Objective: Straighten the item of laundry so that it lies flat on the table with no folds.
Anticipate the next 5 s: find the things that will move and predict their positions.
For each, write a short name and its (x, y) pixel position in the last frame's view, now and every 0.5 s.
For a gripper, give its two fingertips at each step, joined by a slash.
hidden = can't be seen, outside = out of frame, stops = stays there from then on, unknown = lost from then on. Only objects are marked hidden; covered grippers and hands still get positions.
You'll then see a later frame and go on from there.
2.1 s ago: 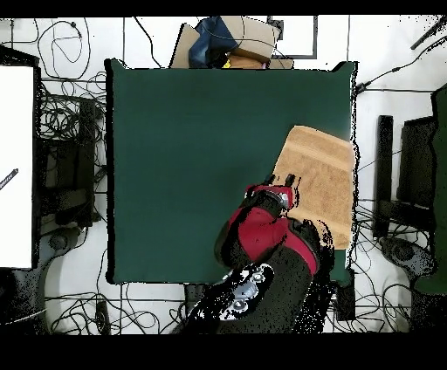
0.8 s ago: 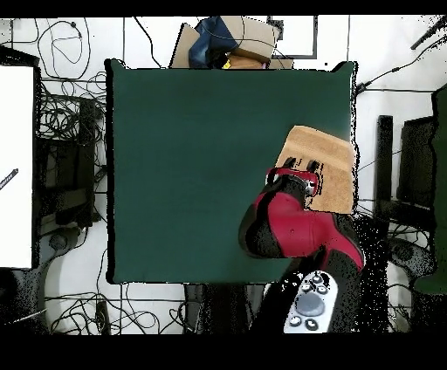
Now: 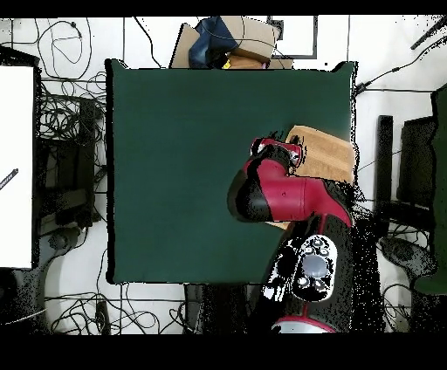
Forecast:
gripper: (280, 134)/(296, 137) (270, 112)/(286, 114) (267, 100)/(282, 102) (263, 107)/(277, 108) (270, 120)/(283, 120) (280, 121)/(292, 122) (291, 117)/(305, 119) (302, 115)/(316, 117) (299, 115)/(312, 118) (291, 114)/(304, 118) (285, 113)/(298, 117)

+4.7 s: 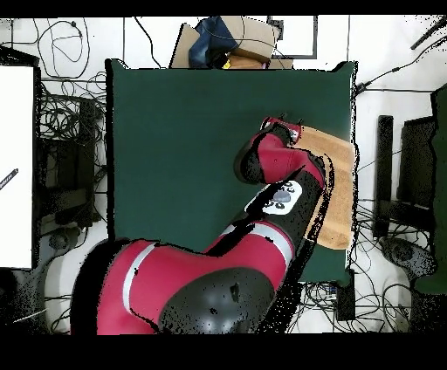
gripper: (288, 114)/(301, 117) (284, 114)/(297, 117) (283, 116)/(296, 119) (280, 120)/(292, 123) (278, 125)/(290, 129) (278, 130)/(290, 132) (281, 133)/(293, 136) (286, 135)/(298, 137) (286, 135)/(298, 137) (287, 130)/(299, 132) (290, 129)/(303, 131)

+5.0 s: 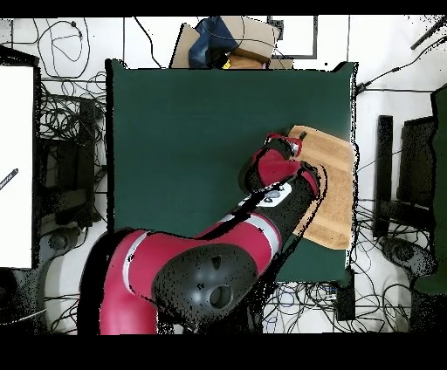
gripper: (290, 129)/(302, 131) (291, 128)/(304, 130) (285, 127)/(297, 129) (283, 126)/(293, 127) (287, 126)/(287, 126) (284, 125)/(284, 125) (272, 123)/(285, 125) (279, 123)/(291, 124) (282, 127)/(295, 129) stops

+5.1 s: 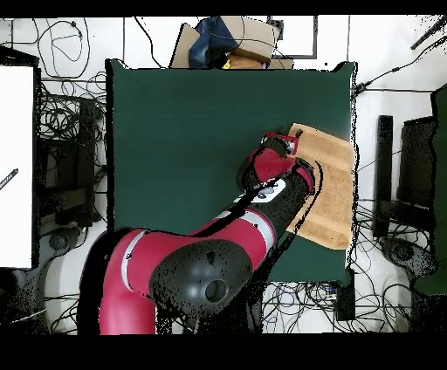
tan towel: (315, 187) (315, 187) (316, 187) (317, 188) (317, 188) (317, 188) (316, 188) (314, 187) (311, 185) (309, 185) (306, 184)
gripper: (286, 128)/(298, 129) (288, 129)/(301, 130) (296, 130)/(309, 132) (301, 128)/(308, 129) (305, 128)/(305, 128) (305, 128)/(305, 128) (304, 127)/(304, 127) (296, 128)/(296, 128) (280, 131)/(280, 131) (273, 132)/(273, 132) (266, 135)/(266, 135)

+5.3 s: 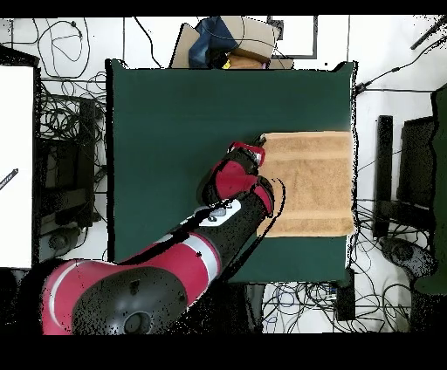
tan towel: (305, 184) (298, 180) (293, 178) (288, 175) (287, 175) (280, 173) stops
gripper: (262, 137)/(262, 137) (252, 137)/(252, 137) (242, 137)/(242, 137) (239, 136)/(239, 136) (236, 143)/(236, 143) (227, 143)/(227, 143) (228, 145)/(228, 145) (229, 145)/(229, 145) (223, 143)/(234, 148) (224, 142)/(235, 148) (234, 141)/(246, 147)

